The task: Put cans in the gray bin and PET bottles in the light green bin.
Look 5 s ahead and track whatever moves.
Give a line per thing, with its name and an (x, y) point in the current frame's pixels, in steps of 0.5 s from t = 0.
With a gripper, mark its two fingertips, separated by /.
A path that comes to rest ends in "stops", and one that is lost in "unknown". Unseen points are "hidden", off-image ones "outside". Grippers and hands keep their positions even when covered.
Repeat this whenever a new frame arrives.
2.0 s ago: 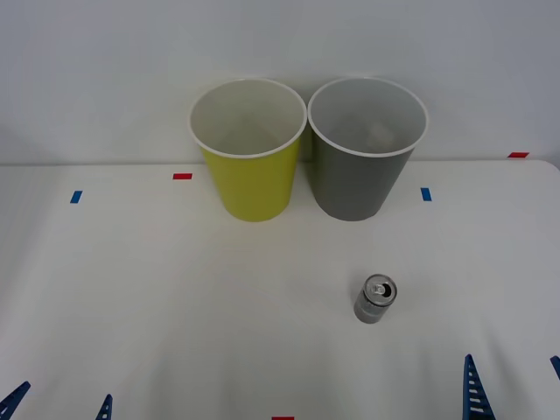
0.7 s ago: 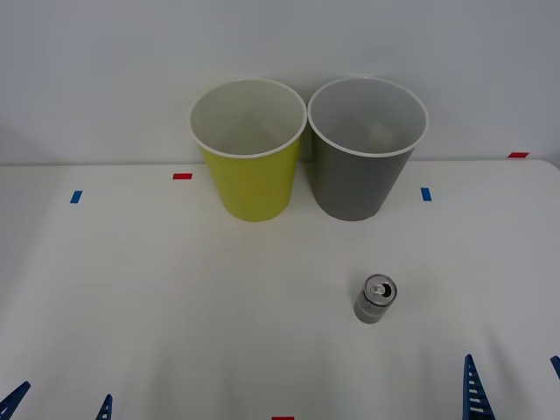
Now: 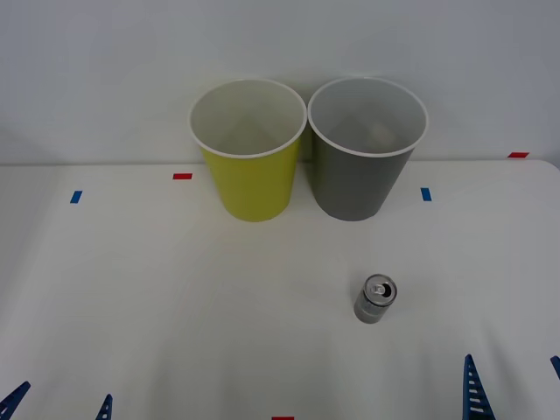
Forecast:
robot's right gripper: (472, 358)/(551, 359) (473, 358)/(551, 359) (470, 370)/(547, 372) (463, 380)/(540, 379) (454, 386)/(532, 378) (409, 346)/(474, 332) (367, 329)/(424, 311) (350, 312)/(405, 294) (344, 300)/(397, 282) (343, 291)/(396, 274) (354, 286)/(389, 275)

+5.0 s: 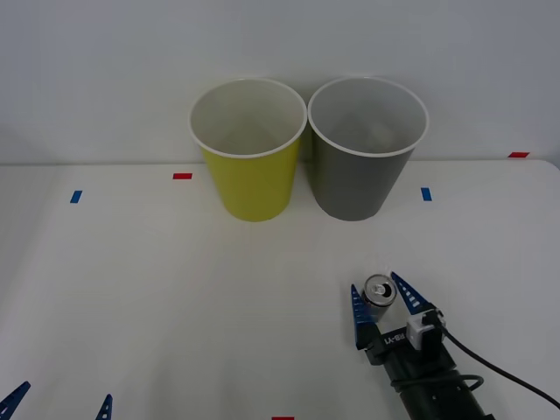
silver and black Pepsi can: (375, 298) (382, 298) (382, 284) (391, 244) (391, 200) (394, 148) (404, 96) (409, 60) (405, 33) (396, 39) hidden
robot's right gripper: (354, 286)/(389, 275) (372, 281)/(375, 280) (373, 266)/(375, 265) (381, 226)/(382, 226) (375, 182)/(376, 182) (375, 133)/(377, 132) (395, 62)/(396, 62) (395, 28)/(396, 28) (393, 10)/(395, 10) (383, 15)/(384, 15) (349, 21)/(399, 12)

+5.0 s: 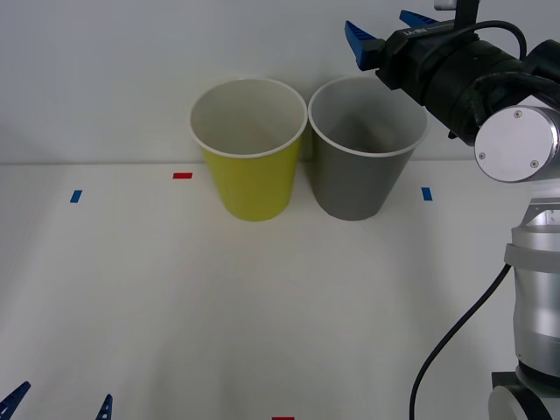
robot's right gripper: (349, 21)/(399, 12) (374, 48)/(441, 30) (415, 106)/(485, 90) (427, 135)/(499, 124) (442, 213)/(515, 206) (451, 269)/(529, 263) (453, 306)/(533, 299) (468, 345)/(555, 342) (471, 373)/(558, 378) (472, 379)/(558, 384) (472, 379)/(558, 384)

